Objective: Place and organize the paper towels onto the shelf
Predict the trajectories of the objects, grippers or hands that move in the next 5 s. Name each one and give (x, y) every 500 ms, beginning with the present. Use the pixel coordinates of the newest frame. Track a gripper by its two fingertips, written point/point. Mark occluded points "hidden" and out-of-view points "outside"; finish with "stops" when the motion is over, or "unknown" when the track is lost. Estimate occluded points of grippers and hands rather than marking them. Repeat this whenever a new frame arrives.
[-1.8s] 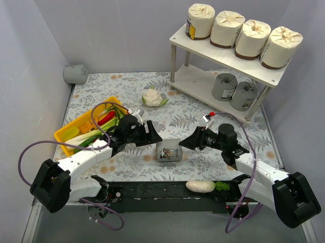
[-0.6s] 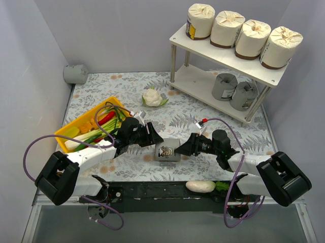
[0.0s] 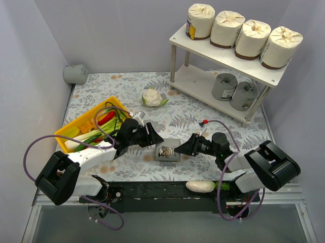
gray wrapped paper roll: (168, 150) (170, 137) (180, 110) (196, 89) (204, 82) (205, 81) (206, 79) hidden hidden (206, 79) (206, 79)
robot's left gripper: (157, 142)/(163, 140) (153, 124)/(166, 121) (126, 107)/(144, 103) (111, 111)/(130, 106) (112, 111)/(131, 107) (111, 111)/(131, 107) (111, 111)/(130, 107) (109, 112)/(128, 107) (95, 90)/(112, 81) (81, 82)/(96, 76) (76, 80)/(89, 77)
robot's right gripper: (174, 149)/(176, 149) (174, 142)/(176, 140) (181, 114)/(185, 111) (190, 86)/(193, 83) (199, 85)/(202, 81) (200, 81)/(204, 76) (200, 79)/(206, 72) (191, 82)/(200, 71) (178, 103)/(188, 92) (178, 123)/(187, 113) (175, 124)/(183, 115)

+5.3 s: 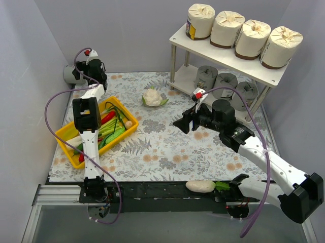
gray wrapped paper roll: (76, 74) (76, 74) (75, 75) (83, 75) (99, 74) (114, 65) (135, 75) (156, 107) (166, 125) (167, 130) (167, 130)
robot's left gripper: (73, 72)/(85, 70) (74, 77)/(86, 75) (69, 76)/(79, 74) (73, 79)/(80, 77) (93, 77)/(99, 76) (106, 65)/(113, 64) (125, 76)/(131, 75) (147, 109)/(152, 109) (155, 123)/(160, 123) (148, 109)/(158, 109) (104, 107)/(121, 101)
robot's right gripper: (173, 122)/(181, 114) (170, 119)/(179, 111) (169, 115)/(178, 108) (165, 115)/(174, 107) (170, 116)/(180, 108) (174, 118)/(184, 108) (180, 116)/(191, 106) (187, 125)/(198, 116) (185, 131)/(196, 124) (174, 134)/(184, 128) (152, 127)/(162, 121)

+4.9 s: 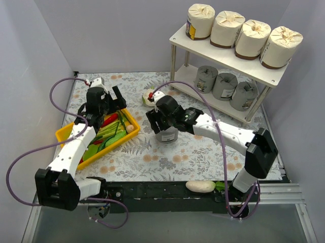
gray wrapped paper roll: (167, 130) (167, 130) (167, 130) (167, 128) hidden hidden hidden hidden hidden hidden (186, 70)
robot's left gripper: (108, 106)/(124, 100) (100, 104)/(118, 97) (100, 104)/(117, 96) (99, 105)/(116, 97) (99, 105)/(117, 97) (100, 105)/(118, 97) (101, 105)/(118, 97) stops
robot's right gripper: (152, 127)/(163, 120) (154, 126)/(163, 122) (155, 129)/(165, 124) (159, 129)/(164, 125) (170, 108)/(174, 101) (177, 94)/(179, 86) (178, 86)/(179, 79) (182, 80)/(183, 73) (184, 76)/(186, 70) (186, 75)/(188, 68) (185, 78)/(189, 68)

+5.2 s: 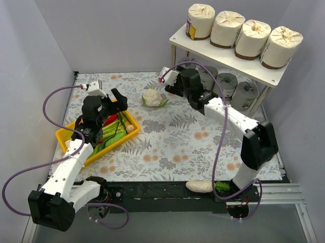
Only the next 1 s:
robot's left gripper: (109, 102)/(126, 97) (136, 104)/(150, 112) (139, 106)/(153, 117)
robot's right gripper: (177, 85)/(184, 73) (179, 117)/(193, 108) (186, 121)/(202, 115)

